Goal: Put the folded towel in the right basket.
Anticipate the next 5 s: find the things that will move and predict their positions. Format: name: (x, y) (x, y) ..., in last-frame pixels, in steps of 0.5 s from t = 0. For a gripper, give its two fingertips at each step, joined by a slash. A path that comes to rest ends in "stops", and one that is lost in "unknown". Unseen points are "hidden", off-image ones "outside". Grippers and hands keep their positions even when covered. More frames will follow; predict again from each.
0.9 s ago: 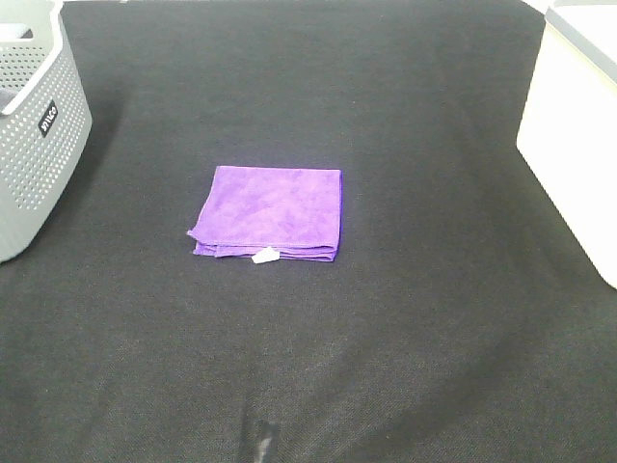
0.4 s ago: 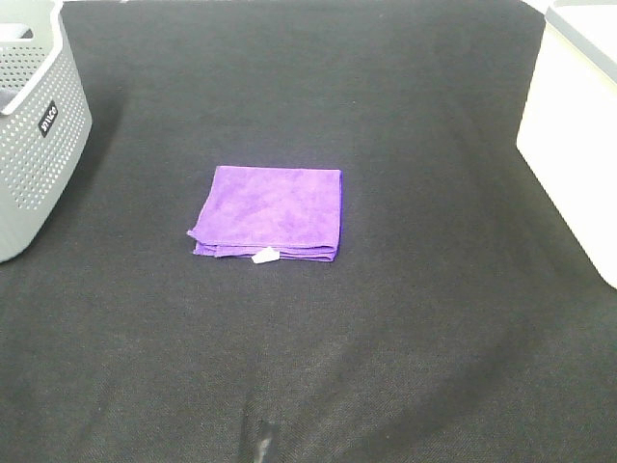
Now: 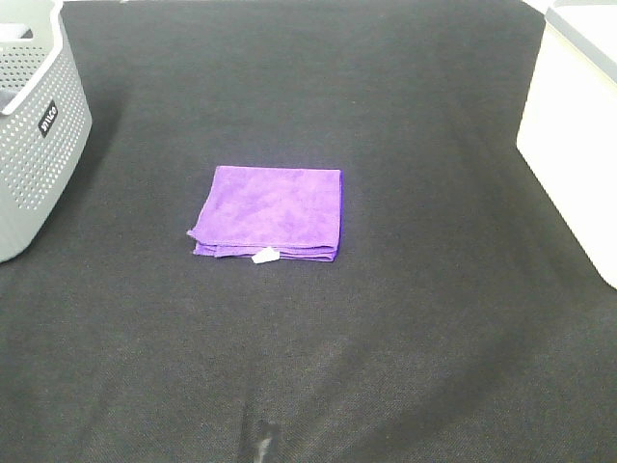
black robot gripper: outside outside outside outside outside outside outside outside (337, 111)/(403, 146) (316, 159)/(369, 192) (307, 186)/(358, 218)

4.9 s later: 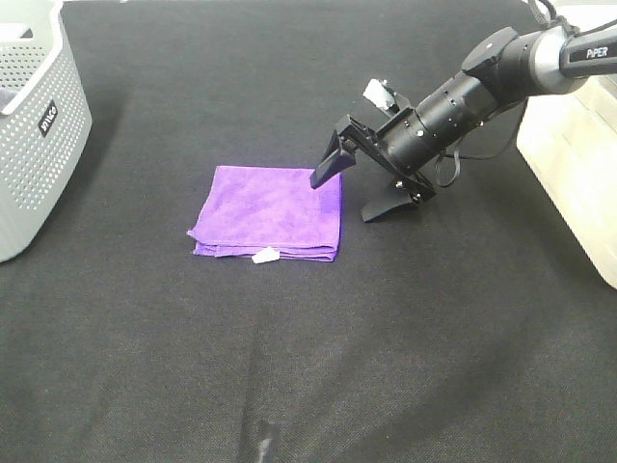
folded purple towel: (270, 212) (270, 212) (261, 212) (278, 220) (453, 14) hidden hidden hidden hidden hidden hidden
black robot gripper: (313, 186)/(364, 219) (291, 186)/(342, 217) (277, 208)/(297, 216) (291, 199)/(300, 202) outside outside outside outside outside outside outside

